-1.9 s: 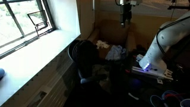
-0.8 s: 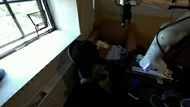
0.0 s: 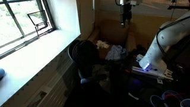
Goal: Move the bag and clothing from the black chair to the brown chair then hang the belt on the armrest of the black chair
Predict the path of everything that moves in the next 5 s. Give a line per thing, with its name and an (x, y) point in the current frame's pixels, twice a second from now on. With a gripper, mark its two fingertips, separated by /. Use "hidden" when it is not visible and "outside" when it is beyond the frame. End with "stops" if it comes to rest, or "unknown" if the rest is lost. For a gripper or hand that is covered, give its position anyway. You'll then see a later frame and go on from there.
black robot gripper: (123, 27)/(129, 24) (129, 23)/(135, 20) (141, 11)/(147, 7) (146, 6)/(152, 1) (145, 7)/(152, 1) (136, 12)/(141, 7) (122, 21)/(125, 16) (114, 29)/(117, 24) (102, 36)/(108, 31) (98, 39)/(105, 35) (94, 39)/(101, 35)

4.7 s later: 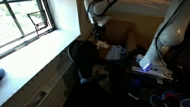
black robot gripper: (98, 40)/(104, 35) (93, 39)/(99, 35) (88, 39)/(94, 34) (87, 40)/(92, 35) (86, 42)/(90, 37) (86, 43)/(89, 39) (87, 43)/(88, 40) (83, 42)/(85, 40) (86, 45)/(87, 41) (85, 44)/(87, 41) (85, 42)/(86, 41)

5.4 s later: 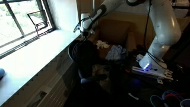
black backpack: (87, 57) (87, 51) (83, 36) (86, 22) (94, 21) (104, 23) (113, 25) (113, 23) (113, 22) (115, 21) (129, 18)
khaki garment: (102, 76) (102, 76) (101, 76) (101, 77) (97, 78) (93, 79) (90, 81) (91, 81) (92, 81) (92, 81) (90, 81)
black robot gripper: (85, 41)/(85, 41) (83, 33)/(84, 32) (83, 15)/(84, 15) outside outside outside (117, 5)/(118, 5) (118, 3)/(119, 3) (119, 1)/(120, 1) (120, 0)/(121, 0) outside

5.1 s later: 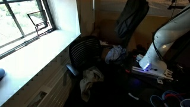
black backpack: (132, 18) (132, 17) (126, 25) (123, 35) (122, 40) stops
black robot gripper: outside outside (123, 11)/(124, 11) (125, 13)/(127, 12) (123, 15)/(127, 13) (111, 17)/(115, 16) (101, 22)/(104, 23) (96, 30)/(98, 29) (91, 37)/(94, 35) (92, 47)/(97, 45) (92, 55)/(99, 54)

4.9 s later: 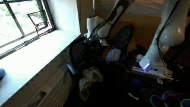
khaki garment: (89, 81) (89, 81) (89, 81) (89, 81) (89, 81) (89, 81) (89, 81) (89, 80) (89, 74) (94, 67) (98, 58)
black robot gripper: (93, 55)/(99, 53) (92, 60)/(98, 58) (91, 66)/(98, 64) (90, 71)/(97, 69) (90, 73)/(96, 72) (90, 75)/(95, 74) (90, 76)/(94, 76) (91, 72)/(93, 72) (91, 61)/(93, 60) (96, 54)/(98, 54) (100, 45)/(102, 44)

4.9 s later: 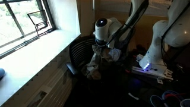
khaki garment: (97, 62) (100, 47) (103, 36) (108, 31) (113, 19) (116, 18) (111, 25) (118, 33) (116, 34) (118, 31) (120, 29)
black robot gripper: (100, 50)/(102, 49) (101, 30)/(103, 30) (103, 14)/(104, 15) (106, 7)/(108, 7) outside outside (117, 3)/(118, 3) (119, 16)/(121, 15) (122, 15)/(123, 15) (124, 15)/(126, 14) (126, 14)/(127, 13)

